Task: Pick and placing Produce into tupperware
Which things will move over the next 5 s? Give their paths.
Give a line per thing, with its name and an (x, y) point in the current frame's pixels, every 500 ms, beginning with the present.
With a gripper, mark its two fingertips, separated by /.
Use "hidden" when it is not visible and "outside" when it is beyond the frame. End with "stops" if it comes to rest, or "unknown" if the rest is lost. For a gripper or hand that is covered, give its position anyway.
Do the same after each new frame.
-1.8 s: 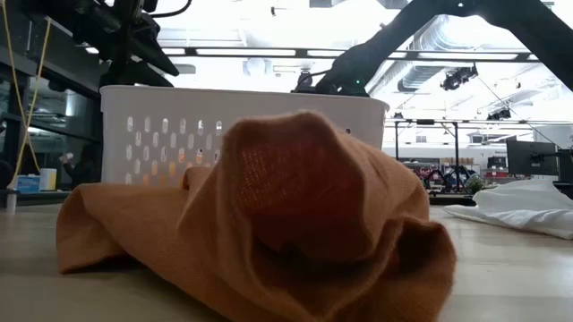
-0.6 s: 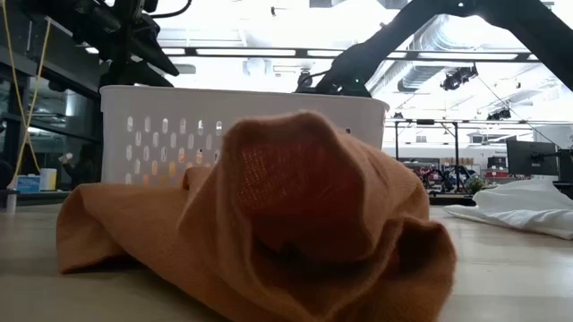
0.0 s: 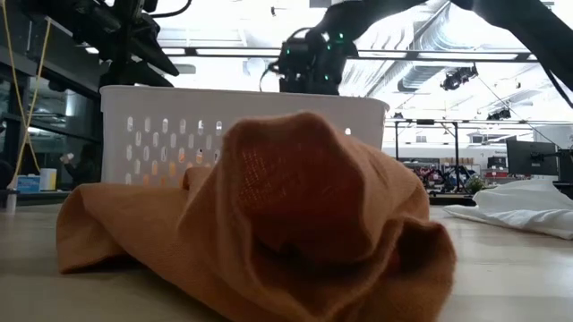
robot's left gripper: (173, 87)/(177, 76) (173, 87)/(177, 76) (173, 87)/(177, 76) (173, 87)/(178, 76) (174, 86)/(179, 75) (173, 87)/(179, 75) (172, 85)/(178, 73) (169, 82)/(173, 68) (164, 82)/(167, 68) stops
robot's right gripper: (307, 151)/(307, 152) (304, 128)/(304, 130) (294, 96)/(295, 99) (302, 53)/(301, 58) outside outside (349, 5)/(345, 16) outside/(332, 8) (317, 44)/(316, 60) (300, 94)/(302, 107) (293, 92)/(299, 116)

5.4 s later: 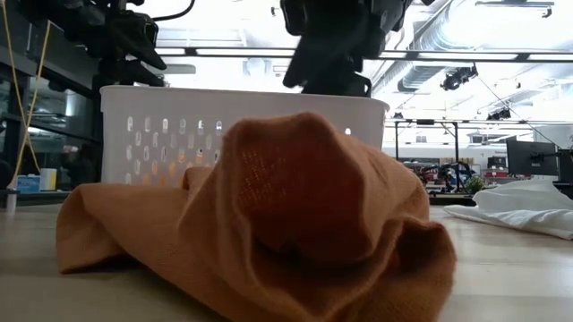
robot's left gripper: (161, 84)/(164, 70) (168, 77)/(169, 64) (199, 27)/(196, 15) (205, 31)/(205, 20) (239, 19)/(240, 10) (240, 15)/(241, 8) (255, 54)/(256, 43) (267, 107)/(266, 102) (265, 147)/(258, 148) (269, 173)/(259, 175) (266, 189)/(254, 191)
robot's right gripper: (289, 91)/(295, 114) (261, 8)/(267, 38) outside (366, 17)/(372, 26) (388, 59)/(389, 60) (397, 71)/(397, 71) (396, 71)/(396, 71) (398, 72)/(398, 72) (401, 73)/(401, 73) (406, 75)/(406, 75) (406, 75)/(406, 75)

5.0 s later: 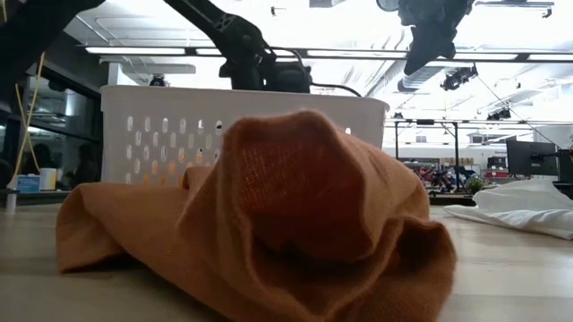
robot's left gripper: (266, 189)/(254, 191) (269, 189)/(258, 188) (270, 194)/(258, 193) (266, 204)/(255, 203) (266, 205)/(257, 204) (265, 205)/(257, 204) (262, 205)/(258, 204) (268, 184)/(265, 183) (272, 150)/(271, 146) (265, 126)/(263, 122) (248, 85)/(245, 79)

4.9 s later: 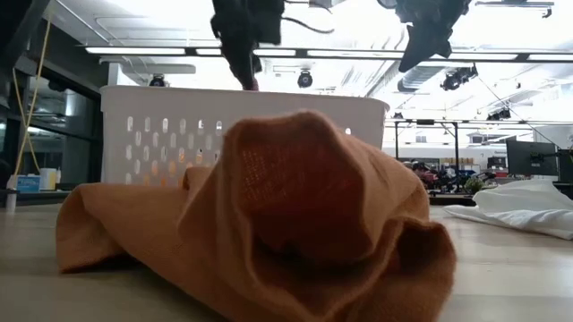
small red fruit: (252, 88) (226, 41) (190, 13) (197, 9) (205, 5) (230, 37) (235, 84) (226, 114) (211, 131) stops
robot's left gripper: (251, 94)/(249, 89) (233, 47)/(229, 40) (187, 24)/(181, 13) (202, 30)/(198, 12) (210, 16)/outside (237, 49)/(243, 29) (235, 98)/(242, 82) (235, 126)/(244, 111) (227, 136)/(234, 121) (220, 143)/(227, 127) (220, 139)/(226, 121)
robot's right gripper: (400, 73)/(400, 73) (394, 69)/(394, 69) (389, 66)/(389, 66) (387, 63)/(387, 63) (387, 61)/(387, 61) (390, 62)/(390, 62) (394, 65)/(394, 65) stops

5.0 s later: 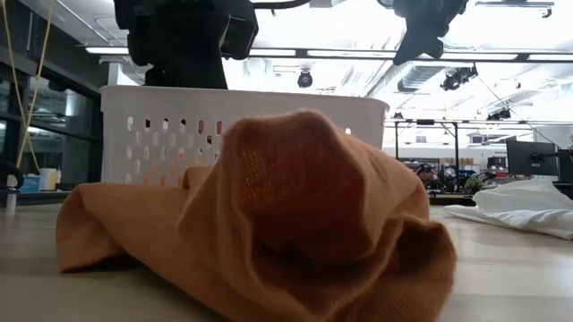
robot's left gripper: (220, 139)/(226, 121) (235, 127)/(242, 105) (239, 130)/(259, 78) (267, 28)/outside outside outside outside outside outside (122, 17)/(122, 17) (137, 36)/(137, 36)
robot's right gripper: (394, 65)/(394, 65) (394, 65)/(394, 65) (394, 65)/(394, 65) (395, 65)/(395, 65) (396, 33)/(396, 33) (418, 13)/(418, 13) outside outside (440, 8)/(440, 8) (450, 52)/(450, 52) (448, 63)/(448, 63)

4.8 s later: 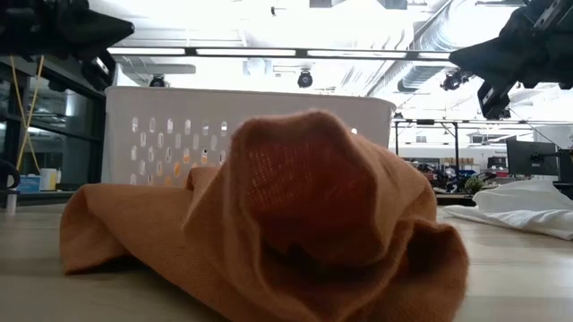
robot's left gripper: (133, 29)/(133, 29) (138, 62)/(138, 62) (129, 60)/(129, 60) stops
robot's right gripper: (448, 59)/(448, 59) (448, 70)/(448, 70) (453, 98)/(453, 98) stops

